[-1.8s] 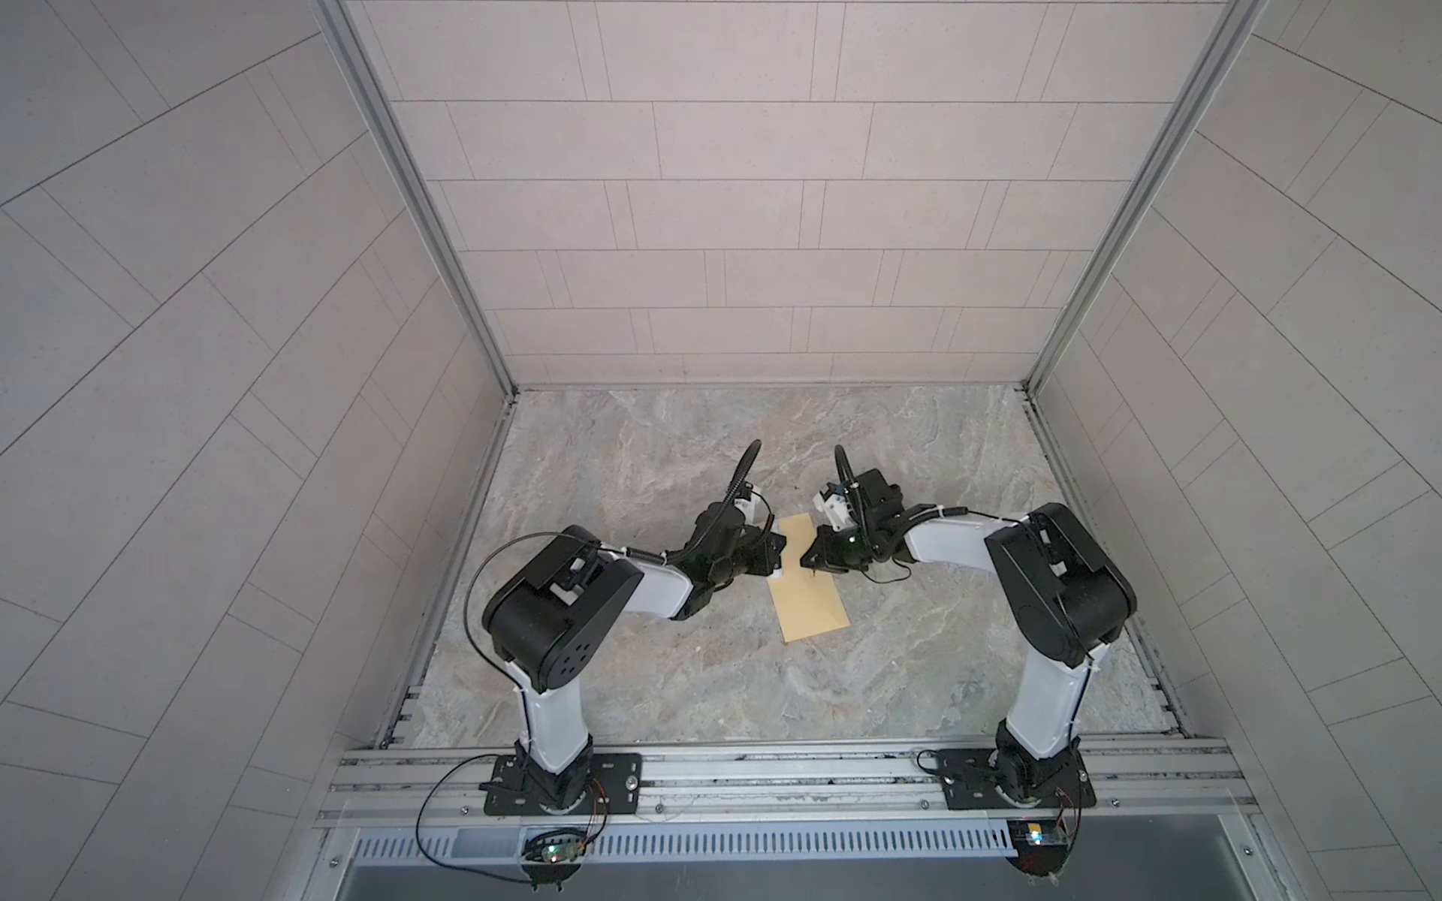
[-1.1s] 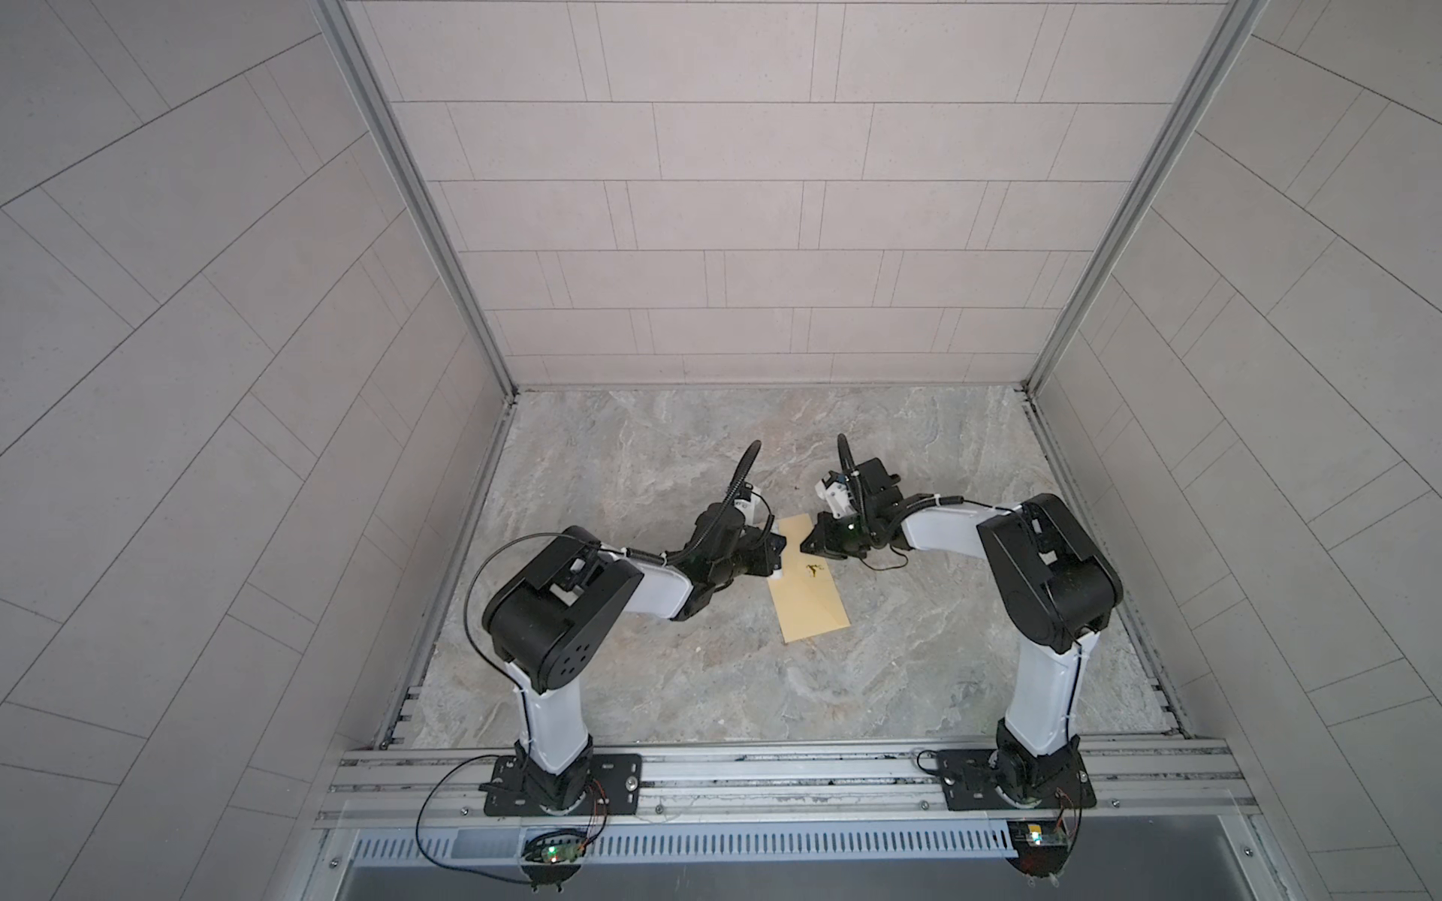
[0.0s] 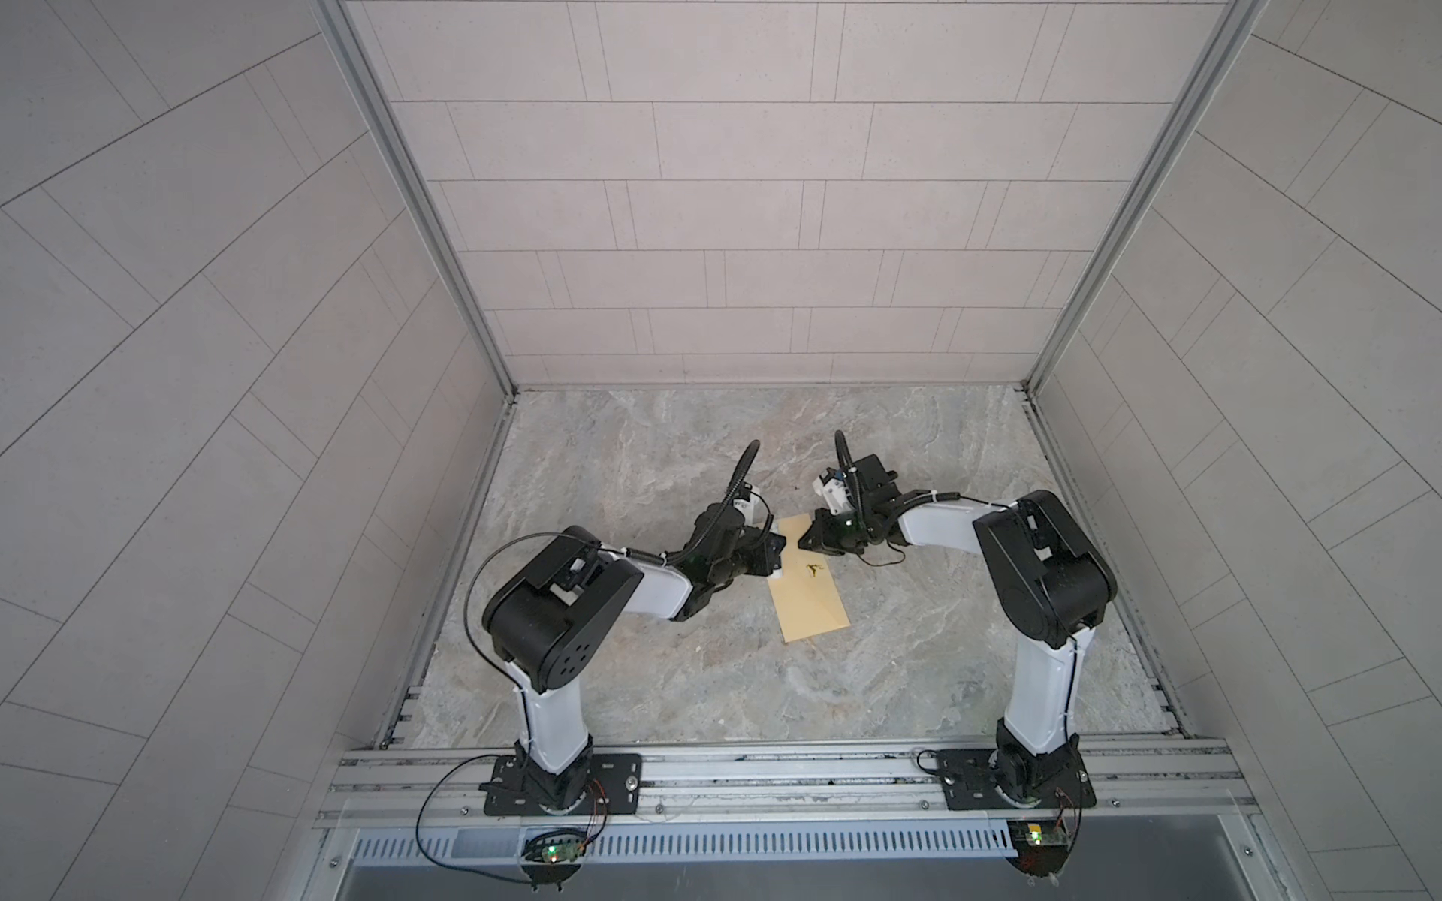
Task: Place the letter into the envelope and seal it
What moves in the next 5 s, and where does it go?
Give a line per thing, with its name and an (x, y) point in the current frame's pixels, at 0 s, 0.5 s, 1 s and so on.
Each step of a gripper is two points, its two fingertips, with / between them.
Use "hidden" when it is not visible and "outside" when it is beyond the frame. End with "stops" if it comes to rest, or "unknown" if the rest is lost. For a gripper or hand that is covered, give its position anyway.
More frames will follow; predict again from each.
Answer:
blue and white glue stick: (775, 556) (775, 556) (775, 556) (775, 556) (775, 556) (773, 548) (773, 505) (777, 491) stops
left gripper: (784, 541)/(780, 561) (784, 541)/(780, 561) (784, 541)/(780, 561) (784, 541)/(780, 561) (784, 540)/(779, 561) (782, 533)/(778, 553) (784, 493)/(785, 511) (784, 478)/(789, 489) stops
right gripper: (798, 541)/(800, 547) (798, 568)/(800, 574) (818, 588)/(821, 595) (810, 583)/(812, 590) (794, 564)/(796, 571) (803, 547)/(803, 554) (835, 502)/(824, 515) (811, 516)/(804, 538) (796, 510)/(786, 531) (791, 507)/(782, 525) (787, 503)/(782, 520)

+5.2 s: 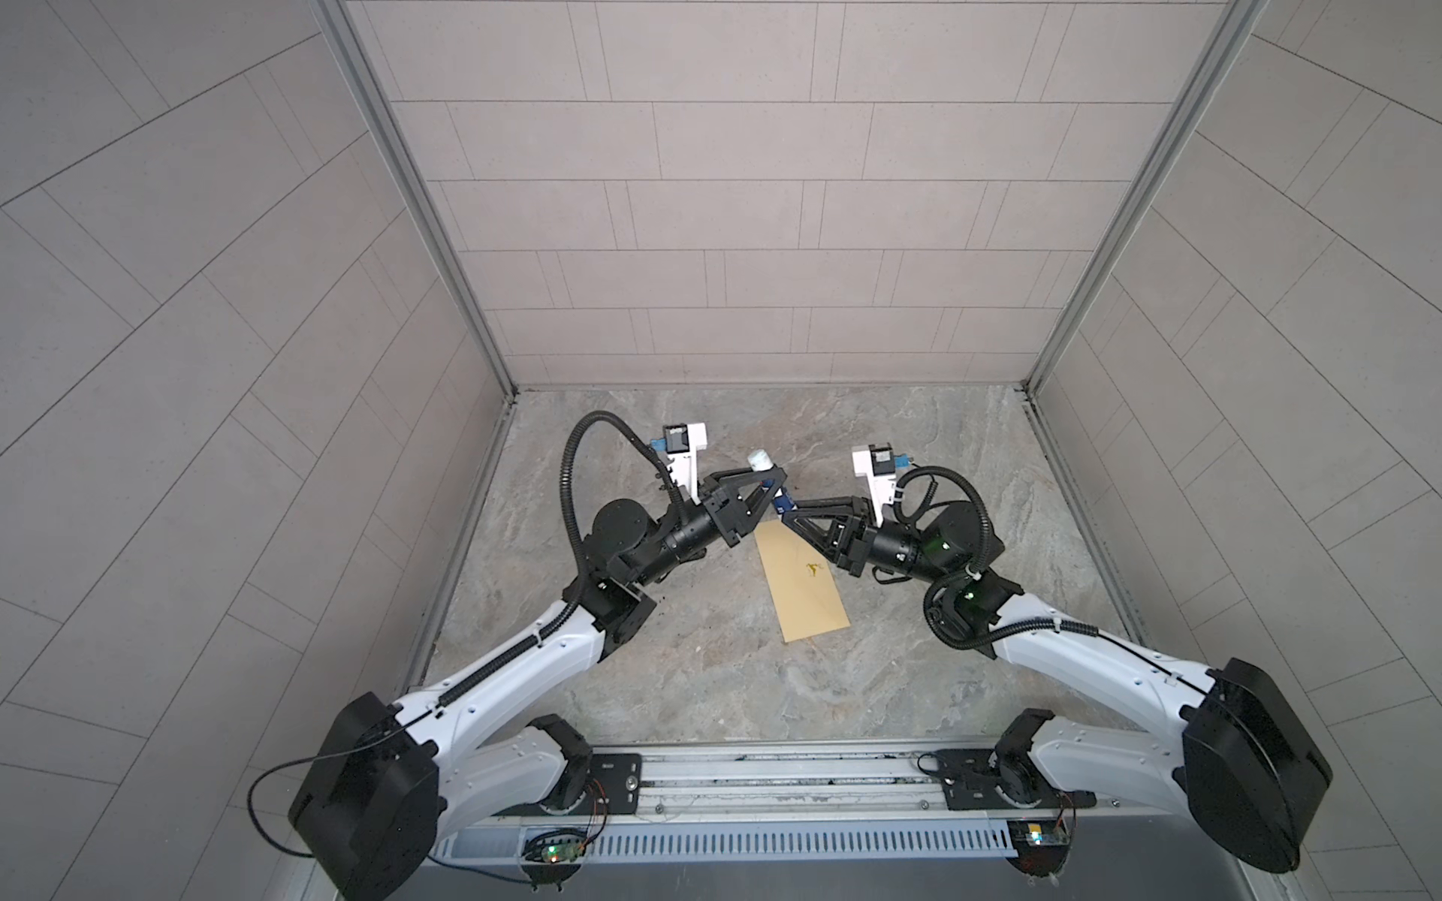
right gripper: (786, 502)/(782, 518) (785, 502)/(776, 517) (782, 502)/(768, 516) (782, 501)/(758, 523) (787, 512)/(763, 543) (784, 510)/(768, 537) (781, 507)/(771, 527) stops

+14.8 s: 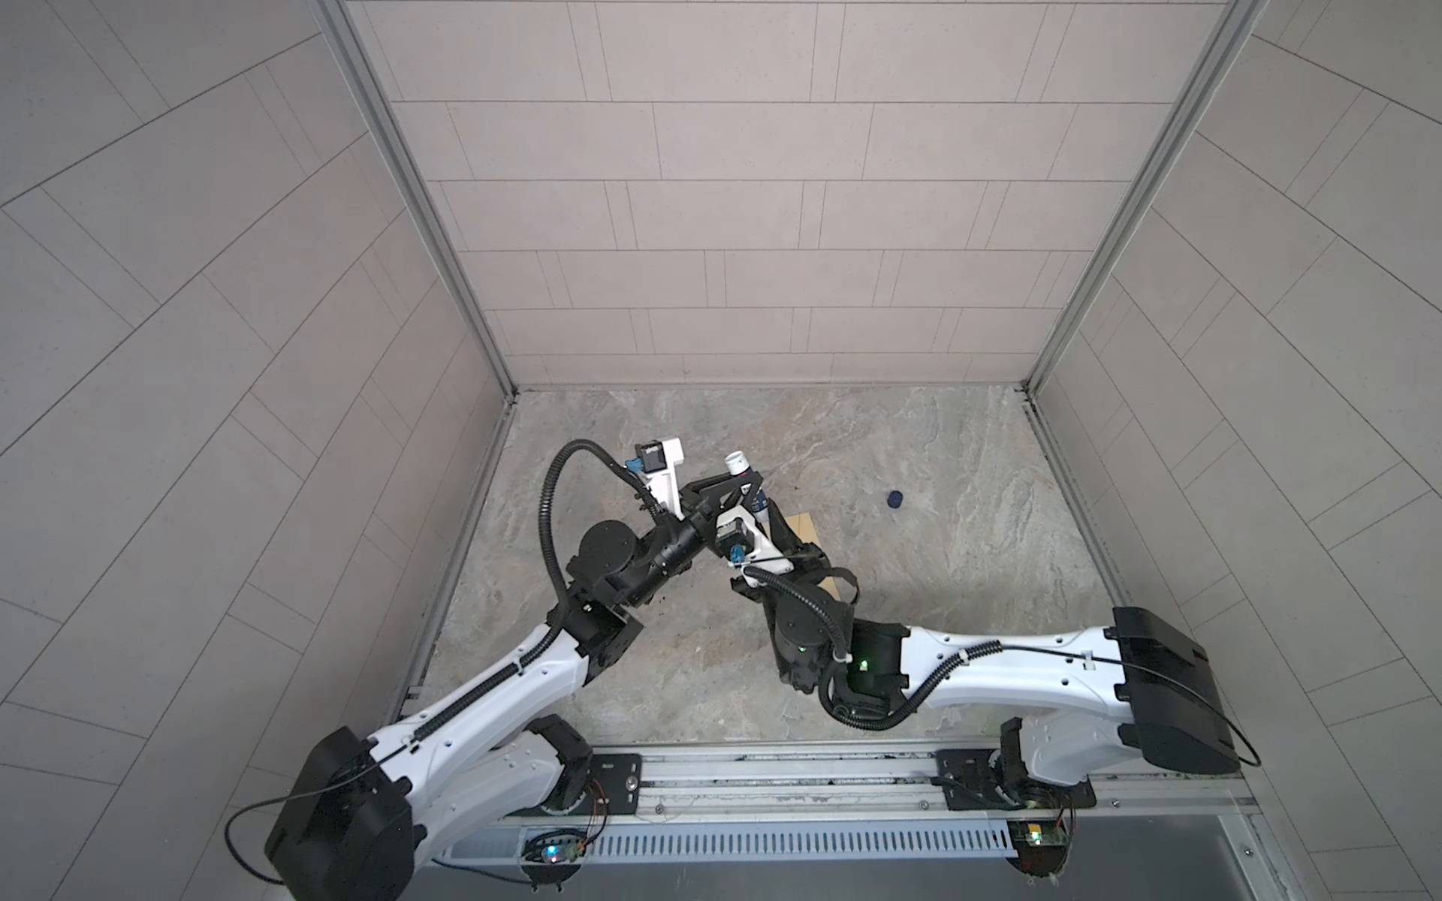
blue and white glue stick: (748, 487) (745, 500) (745, 513) (755, 535) (761, 546) (763, 552) (765, 557) (768, 557) (772, 552) stops
left gripper: (755, 471)/(762, 482) (748, 486)/(758, 499) (746, 503)/(762, 517) (754, 527)/(772, 538) (759, 539)/(776, 548) (761, 542)/(778, 553) (763, 546)/(779, 557) stops
right gripper: (771, 498)/(750, 511) (816, 484)/(782, 523) (824, 499)/(791, 544) (832, 509)/(797, 550) (823, 519)/(792, 553) (805, 530)/(781, 558) (786, 541)/(770, 564) stops

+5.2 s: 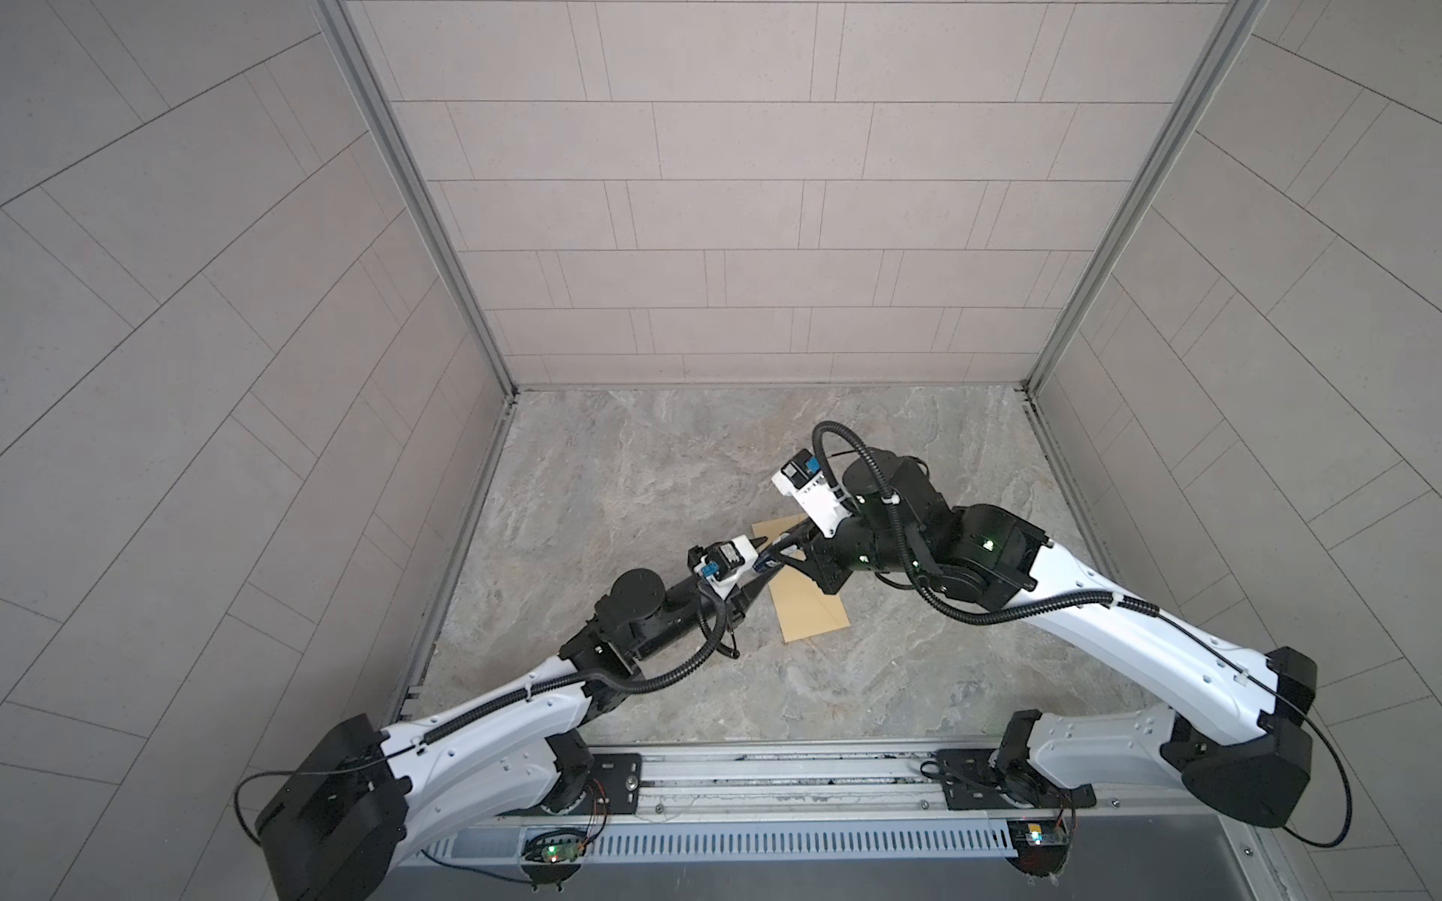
right gripper: (775, 538)/(766, 554) (793, 519)/(777, 542) (845, 485)/(839, 498) (874, 477)/(881, 509) (882, 474)/(890, 506) (879, 469)/(890, 503) (879, 474)/(890, 504) (879, 482)/(892, 502) (883, 491)/(892, 502) (886, 473)/(892, 484) (879, 466)/(881, 480)

